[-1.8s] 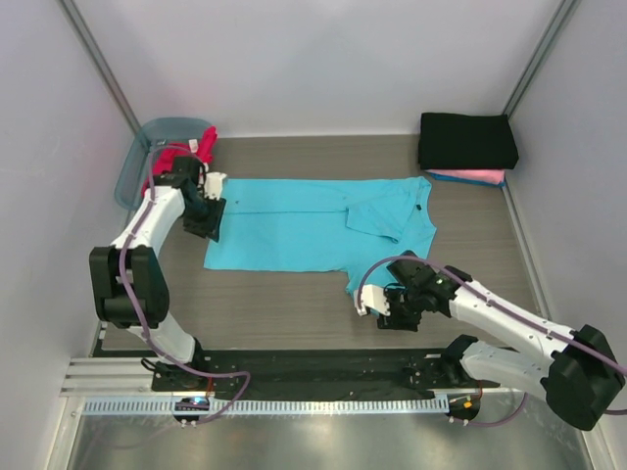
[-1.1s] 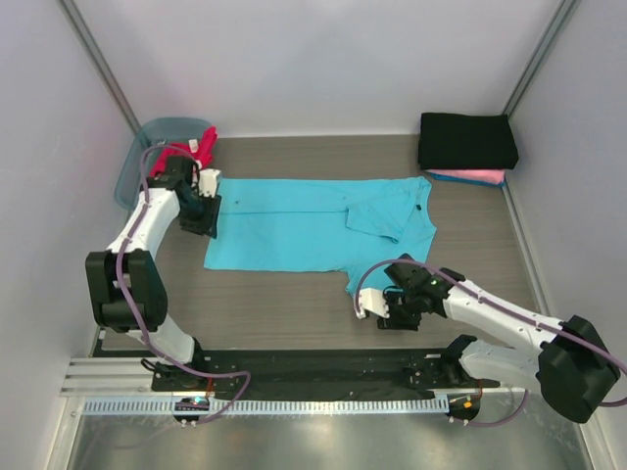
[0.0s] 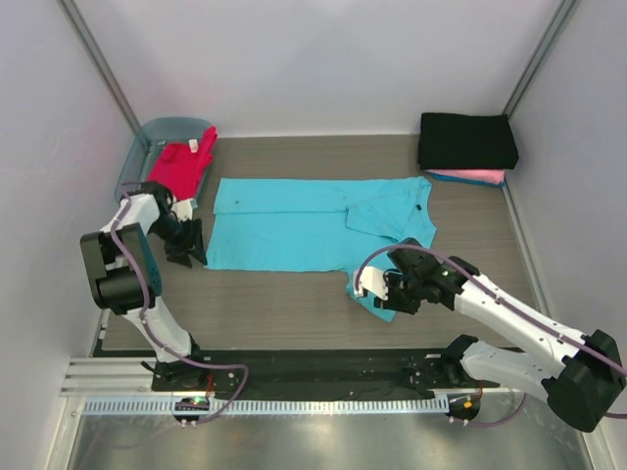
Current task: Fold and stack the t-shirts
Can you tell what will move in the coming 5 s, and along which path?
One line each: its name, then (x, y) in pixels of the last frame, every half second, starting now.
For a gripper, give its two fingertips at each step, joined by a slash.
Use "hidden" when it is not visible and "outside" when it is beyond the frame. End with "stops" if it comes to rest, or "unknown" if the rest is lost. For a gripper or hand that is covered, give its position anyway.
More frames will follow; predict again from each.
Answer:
turquoise t-shirt: (330, 231) (330, 231) (330, 231) (329, 234) (326, 236) (325, 237) (325, 237) (324, 237) (320, 241) (316, 245) (315, 239)
robot's left gripper: (193, 266)/(206, 263) (201, 270)/(212, 267) (209, 266)/(211, 266) (206, 271)/(206, 271) (201, 278)/(201, 278) (201, 278)/(201, 278) (201, 278)/(201, 278) (200, 277)/(200, 277) (200, 279)/(200, 279) (198, 283)/(198, 283) (204, 269)/(204, 269)
robot's right gripper: (392, 308)/(392, 298) (394, 315)/(395, 304) (394, 314)/(395, 303) (393, 320)/(394, 306) (391, 326)/(391, 310) (393, 330)/(392, 313) (389, 324)/(389, 313) (399, 312)/(399, 311) (406, 290)/(406, 290) (403, 263)/(403, 263) (395, 221)/(395, 220)

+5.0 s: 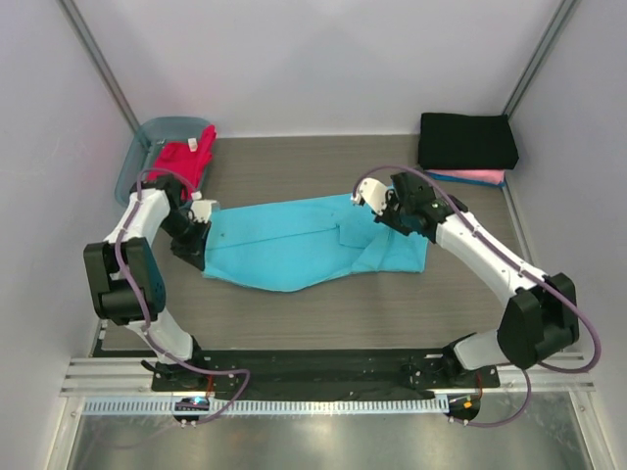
robot's left gripper: (204, 269)/(204, 269) (205, 257)/(205, 257) (202, 253)/(202, 253) (200, 252)/(200, 252) (197, 249)/(199, 249) (198, 235)/(204, 235) (216, 258)/(219, 259) (214, 266)/(217, 266) stops
robot's right gripper: (395, 221)/(395, 220) (385, 187)/(385, 187) (389, 185)/(389, 185) (386, 183)/(386, 183) (382, 184)/(384, 183) (382, 182)/(390, 175) (373, 220)/(381, 210) (366, 233)/(373, 225) (363, 230)/(368, 224) (362, 230)/(362, 229) (347, 205)/(349, 203)

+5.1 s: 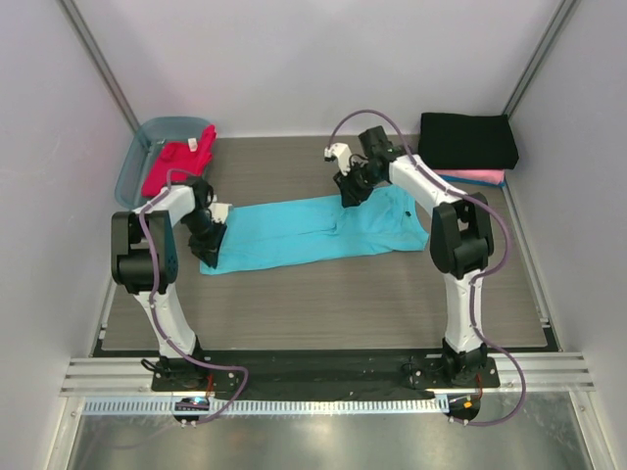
robot's left gripper: (212, 266)/(215, 266) (209, 248)/(213, 250) (207, 271)/(211, 272) (198, 281)/(202, 282) (204, 254)/(208, 255) (208, 272)/(211, 272) (208, 278)/(211, 279) (206, 279)/(209, 279) (202, 241)/(209, 244) (202, 273)/(211, 279) (208, 281)/(211, 283)
robot's right gripper: (343, 206)/(346, 201) (357, 211)/(364, 201) (389, 237)/(397, 230) (405, 236)/(413, 230) (412, 239)/(421, 233) (415, 243)/(425, 238) (419, 243)/(426, 240) (425, 240)/(432, 237) (430, 220)/(440, 215) (420, 232)/(428, 227) (419, 233)/(428, 229)

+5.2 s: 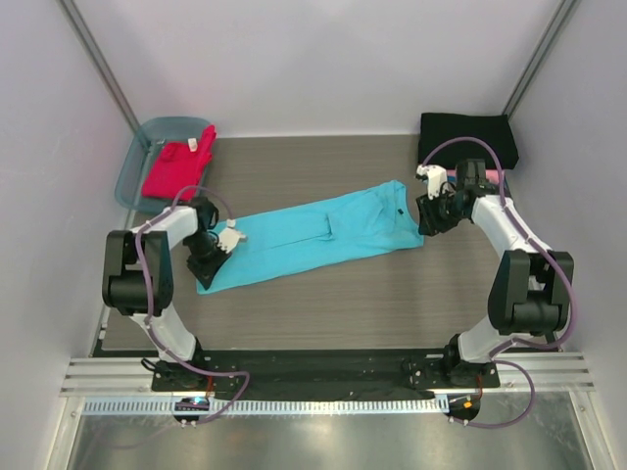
turquoise t-shirt: (311, 236) (305, 241) (301, 245) (297, 241) (292, 237) (295, 228) (305, 239) (310, 241) stops
robot's left gripper: (208, 288)/(208, 288) (203, 308)/(203, 308) (201, 293)/(207, 299) (201, 302)/(207, 309) (202, 315)/(202, 315) (247, 306)/(247, 306) (301, 338)/(301, 338) (335, 328)/(335, 332) (323, 253)/(326, 269) (254, 272)/(270, 273) (254, 299)/(267, 295)
robot's right gripper: (420, 232)/(429, 227) (410, 207)/(419, 202) (392, 210)/(402, 204) (390, 213)/(396, 209) (379, 189)/(379, 189) (363, 165)/(363, 164) (340, 153)/(340, 152) (328, 146)/(341, 136) (353, 86)/(376, 80) (355, 212)/(374, 217) (338, 309)/(351, 316)

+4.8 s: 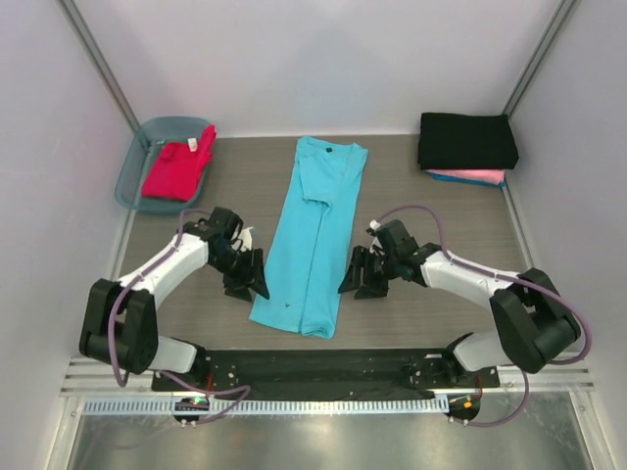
turquoise t-shirt: (312, 239) (312, 239) (312, 239) (313, 236) (315, 223) (318, 206) (318, 202) stops
robot's left gripper: (253, 299)/(268, 296) (251, 303)/(263, 298) (250, 318)/(260, 313) (256, 318)/(256, 318) (264, 278)/(264, 278) (274, 220)/(274, 220) (280, 213)/(280, 213) (285, 203)/(285, 203) (287, 200)/(287, 200) (282, 196)/(290, 193) (249, 215)/(266, 207)
robot's right gripper: (340, 290)/(356, 296) (327, 318)/(339, 324) (319, 330)/(332, 335) (329, 332)/(330, 332) (314, 286)/(315, 286) (320, 248)/(321, 248) (345, 236)/(346, 236) (348, 225)/(349, 225) (343, 214)/(344, 215) (337, 209)/(347, 211) (355, 208)/(370, 212)

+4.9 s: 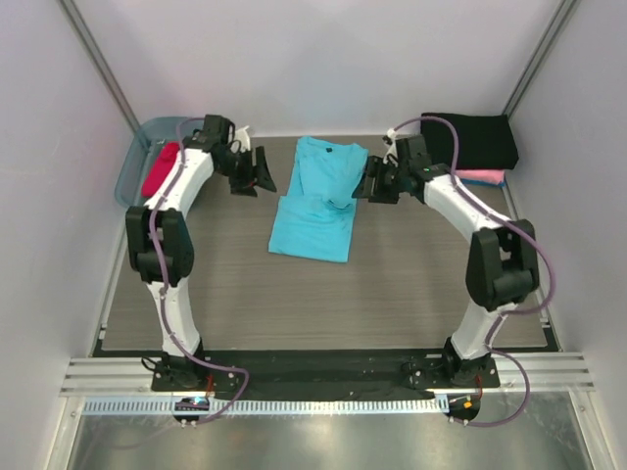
turquoise t-shirt: (318, 200) (318, 200) (318, 200) (318, 200) (318, 202) (318, 207) (319, 217) (321, 215) (320, 207) (324, 204) (326, 202)
robot's left gripper: (259, 195)/(276, 190) (255, 249)/(267, 239) (268, 253)/(279, 245) (273, 252)/(283, 245) (274, 251)/(279, 248) (281, 259)/(281, 259) (290, 260)/(290, 260) (290, 252)/(290, 252) (294, 224)/(294, 224) (299, 222)/(299, 222) (300, 210)/(300, 210)
robot's right gripper: (352, 197)/(368, 201) (353, 259)/(366, 265) (345, 257)/(356, 264) (340, 255)/(350, 262) (342, 258)/(346, 261) (348, 261)/(348, 262) (358, 267)/(359, 267) (361, 263)/(362, 263) (359, 228)/(359, 228) (358, 206)/(359, 206) (361, 192)/(361, 193)

